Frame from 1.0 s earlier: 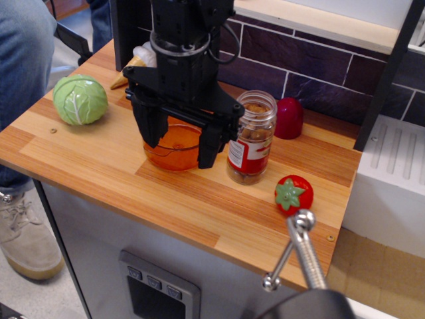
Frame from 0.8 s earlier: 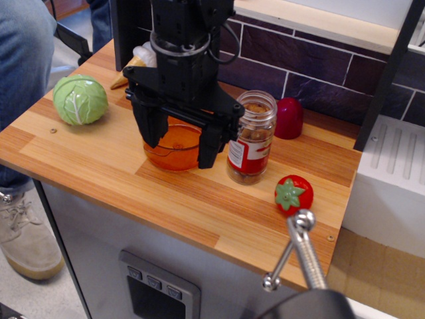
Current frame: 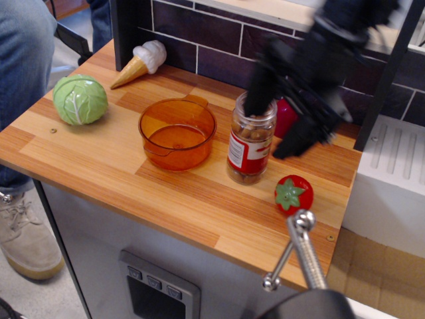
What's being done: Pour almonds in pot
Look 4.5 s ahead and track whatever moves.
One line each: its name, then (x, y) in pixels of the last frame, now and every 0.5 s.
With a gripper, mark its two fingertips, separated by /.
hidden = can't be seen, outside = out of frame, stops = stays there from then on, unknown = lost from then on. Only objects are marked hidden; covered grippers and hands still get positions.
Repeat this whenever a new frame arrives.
clear almond jar with red label: (251, 138) (251, 138) (251, 138) (236, 130) (214, 112) (214, 112) (211, 92) (213, 110) (211, 95) (214, 82)
transparent orange pot: (177, 133) (177, 133) (177, 133) (174, 132) (155, 126) stops
black robot gripper: (250, 114)/(278, 156) (284, 120)/(286, 159) (300, 124)/(282, 156) (250, 109)/(229, 139) (224, 95)/(203, 124) (221, 94)/(205, 123) (218, 84)/(205, 108) (225, 102)/(215, 126) (220, 92)/(210, 114) (225, 85)/(216, 108)

